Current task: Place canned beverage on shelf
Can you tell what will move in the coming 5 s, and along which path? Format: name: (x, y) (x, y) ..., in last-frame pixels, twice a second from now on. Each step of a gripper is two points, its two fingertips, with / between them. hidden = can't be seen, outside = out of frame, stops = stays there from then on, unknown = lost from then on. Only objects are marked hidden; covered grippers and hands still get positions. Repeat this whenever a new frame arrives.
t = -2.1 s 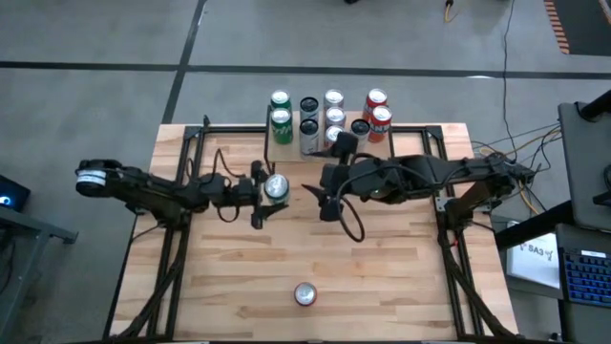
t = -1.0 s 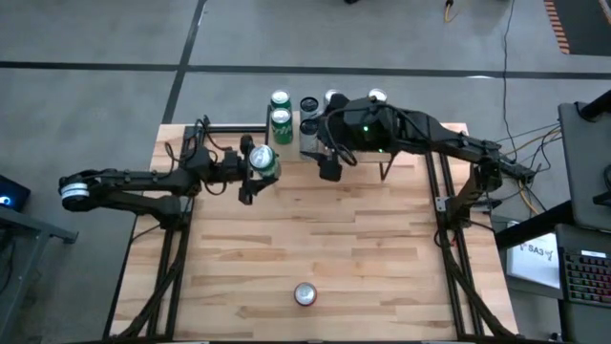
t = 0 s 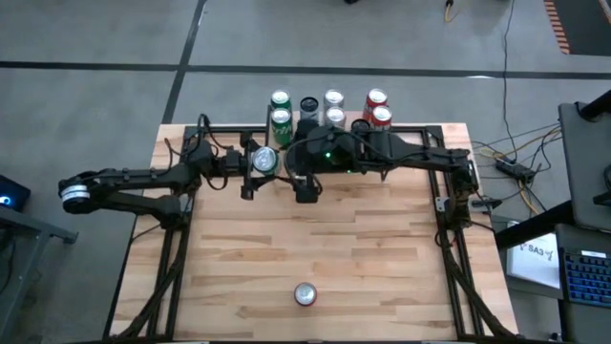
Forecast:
green soda can: (267, 161) (270, 158) (271, 155) (270, 154) (269, 153) (271, 151) (276, 149) (277, 163) (274, 180) (279, 175) (277, 171)
robot's left gripper: (279, 153)/(279, 175) (280, 151)/(280, 173) (287, 147)/(288, 168) (286, 146)/(287, 167) (287, 145)/(288, 166) (286, 144)/(287, 168) (277, 143)/(279, 168) (258, 144)/(261, 169) (244, 142)/(249, 166) stops
robot's right gripper: (282, 174)/(283, 148) (277, 170)/(280, 144) (269, 167)/(272, 142) (272, 169)/(275, 142) (265, 167)/(269, 140) (266, 162)/(271, 141) (269, 153)/(278, 134) (269, 171)/(279, 151) (260, 187)/(272, 169) (269, 174)/(285, 161) (266, 169)/(281, 156)

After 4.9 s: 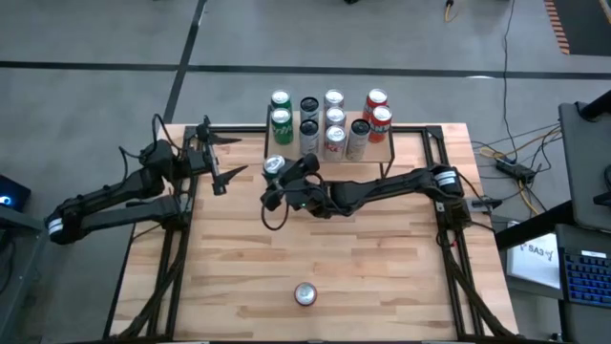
green soda can: (277, 172) (277, 165) (277, 161) (279, 156) (280, 154) stops
robot's left gripper: (242, 141)/(248, 164) (243, 141)/(248, 165) (245, 141)/(251, 164) (245, 141)/(251, 164) (245, 141)/(251, 165) (245, 141)/(251, 165) (246, 141)/(252, 165) (251, 145)/(256, 168) (260, 160)/(262, 181) (265, 154)/(270, 171) (271, 164)/(271, 165)
robot's right gripper: (266, 171)/(282, 158) (267, 161)/(284, 149) (268, 156)/(284, 145) (269, 150)/(286, 141) (271, 148)/(288, 138) stops

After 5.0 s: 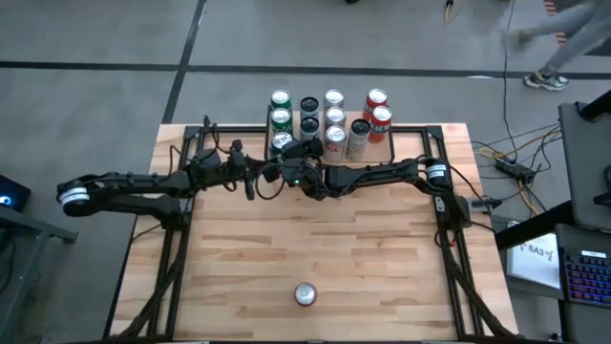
robot's left gripper: (271, 164)/(271, 165) (277, 166)/(277, 166) (284, 166)/(284, 166) stops
robot's right gripper: (273, 145)/(291, 136) (273, 145)/(291, 136) (272, 145)/(291, 136) (271, 147)/(290, 137) (271, 148)/(289, 138) (269, 148)/(291, 137) (269, 149)/(290, 138) (269, 149)/(291, 137) (269, 149)/(291, 137) (270, 151)/(292, 138) (282, 157)/(303, 140)

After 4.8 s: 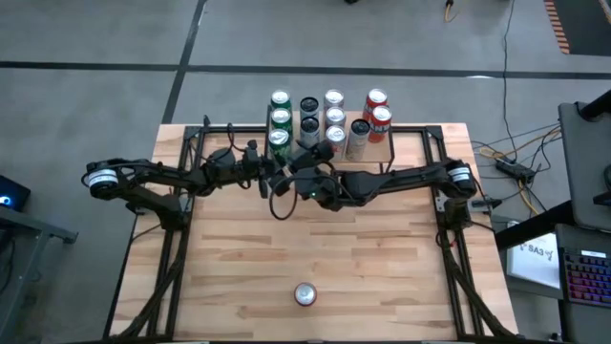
robot's left gripper: (285, 164)/(285, 164) (285, 177)/(285, 177) (275, 177)/(275, 177) (268, 165)/(268, 165) (273, 158)/(273, 158) (277, 158)/(277, 158) (273, 151)/(273, 151) (279, 138)/(279, 138) (286, 135)/(286, 135) (283, 135)/(283, 135) (281, 134)/(281, 134)
robot's right gripper: (276, 156)/(297, 141) (293, 167)/(310, 146) (317, 172)/(327, 147) (332, 185)/(337, 159) (336, 186)/(342, 161) stops

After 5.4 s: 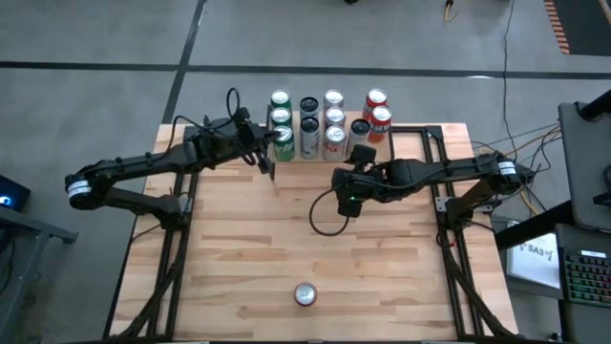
robot's left gripper: (280, 133)/(280, 133) (275, 130)/(275, 130) (276, 143)/(276, 143) (280, 174)/(280, 174) (281, 213)/(281, 213) (281, 237)/(281, 237) (285, 261)/(285, 264) (294, 267)/(288, 292) (302, 280)/(295, 307) (307, 284)/(300, 311) (312, 287)/(305, 311)
robot's right gripper: (338, 188)/(344, 164) (338, 188)/(345, 164) (338, 194)/(344, 169) (345, 212)/(350, 187) (350, 244)/(352, 217) (347, 269)/(347, 242) (352, 289)/(351, 262) (353, 294)/(352, 267) (357, 299)/(355, 272) stops

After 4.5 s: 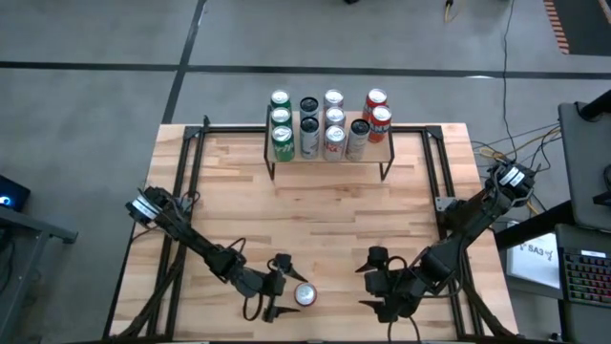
red soda can: (305, 294) (307, 294) (308, 289) (316, 278) (323, 275) (326, 276) (328, 272) (334, 251) (343, 226) (348, 219) (348, 216)
robot's left gripper: (307, 284)/(300, 311) (312, 287)/(305, 311) (313, 283)/(307, 304) (318, 266)/(314, 288) (327, 264)/(325, 288) (329, 263)/(328, 287) (329, 260)/(327, 290) (320, 249)/(318, 279) (314, 233)/(312, 262) (321, 207)/(321, 236) (326, 205)/(325, 233)
robot's right gripper: (360, 301)/(356, 274) (358, 298)/(356, 271) (352, 293)/(352, 265) (342, 290)/(344, 261) (334, 294)/(334, 266) (325, 289)/(327, 262) (325, 281)/(327, 260) (329, 260)/(332, 240) (339, 232)/(343, 212) (340, 227)/(345, 206) (339, 223)/(344, 203)

